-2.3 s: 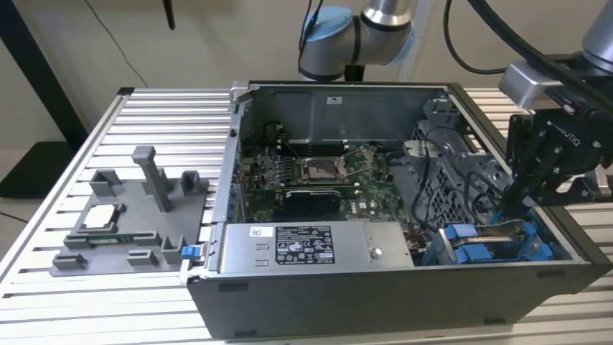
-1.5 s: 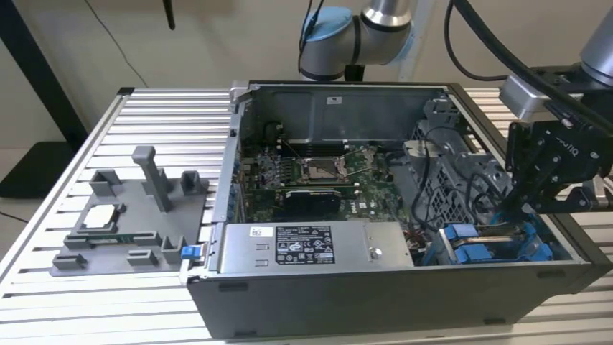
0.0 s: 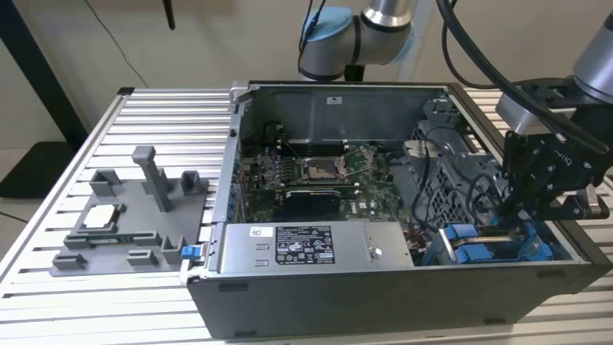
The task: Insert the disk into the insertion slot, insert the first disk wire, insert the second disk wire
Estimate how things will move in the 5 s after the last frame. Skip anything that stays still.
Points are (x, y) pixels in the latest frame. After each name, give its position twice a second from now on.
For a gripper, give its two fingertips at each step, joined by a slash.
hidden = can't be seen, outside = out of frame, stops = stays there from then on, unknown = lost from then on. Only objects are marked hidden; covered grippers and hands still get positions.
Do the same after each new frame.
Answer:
gripper: (510, 216)/(510, 216) (510, 217)/(510, 217) (510, 217)/(510, 217) (510, 217)/(510, 217) (509, 218)/(509, 218) (507, 221)/(507, 221) (506, 222)/(506, 222) (494, 190)/(532, 245) (497, 186)/(536, 241) (501, 179)/(542, 234) (505, 173)/(548, 228)

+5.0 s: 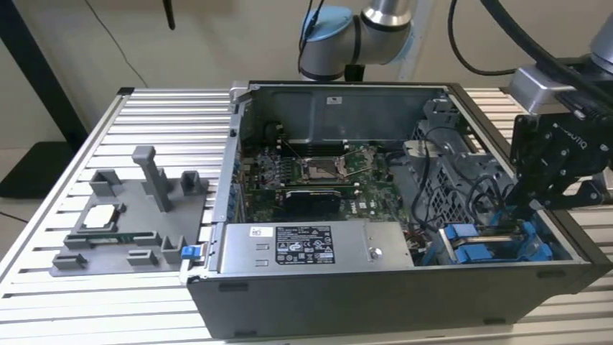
gripper: (505, 173)/(548, 228) (507, 170)/(551, 225) (507, 170)/(551, 225) (507, 168)/(550, 223) (507, 165)/(551, 219) (508, 162)/(552, 215) (509, 161)/(552, 213) (509, 161)/(553, 213) (511, 160)/(554, 213) (512, 158)/(555, 210) (515, 156)/(559, 207)

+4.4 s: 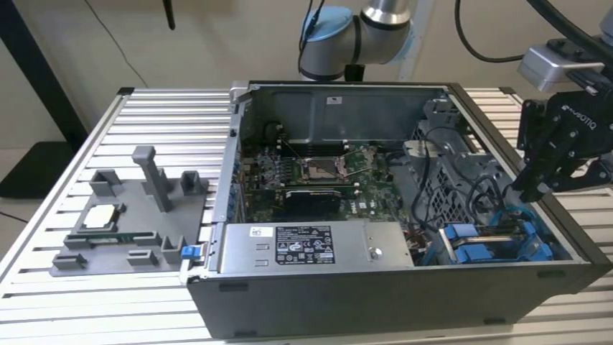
gripper: (512, 159)/(556, 211) (514, 156)/(557, 207) (519, 156)/(564, 207) (523, 159)/(568, 211) (523, 162)/(569, 215) (524, 163)/(569, 216) (524, 163)/(569, 216) (523, 164)/(568, 216) (535, 195)/(535, 195) stops

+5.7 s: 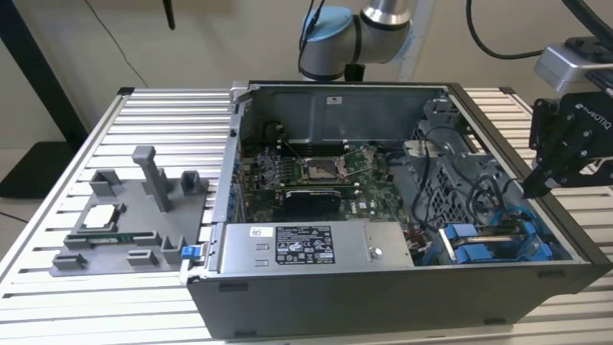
gripper: (535, 187)/(535, 187) (536, 182)/(536, 182) (537, 177)/(537, 177) (537, 173)/(537, 173) (529, 172)/(529, 172) (518, 172)/(518, 172) (507, 173)/(507, 173) (495, 174)/(495, 174) (490, 175)/(490, 175) stops

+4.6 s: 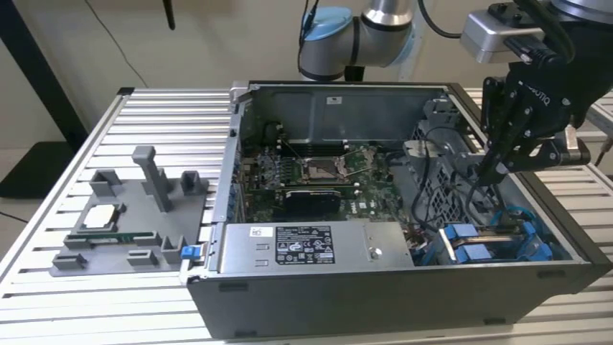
black disk power cable: (480, 191) (480, 191) (479, 193) (478, 197) (476, 200) (475, 201) (474, 203) (472, 206) (471, 208) stops
gripper: (489, 175)/(489, 175) (490, 175)/(490, 175) (490, 178)/(490, 178) (487, 184)/(487, 184) (484, 189)/(484, 189) (481, 195)/(481, 195) (479, 200)/(479, 200) (477, 205)/(477, 205) (474, 210)/(474, 210) (472, 214)/(472, 214) (471, 218)/(471, 218)

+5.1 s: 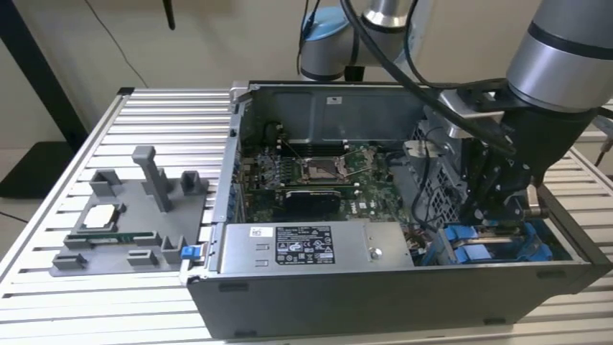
gripper: (470, 218)/(470, 218) (468, 222)/(468, 222) (468, 222)/(468, 222) (470, 217)/(470, 217) (477, 207)/(477, 207) (481, 207)/(481, 207) (494, 208)/(494, 208) (498, 213)/(498, 213) stops

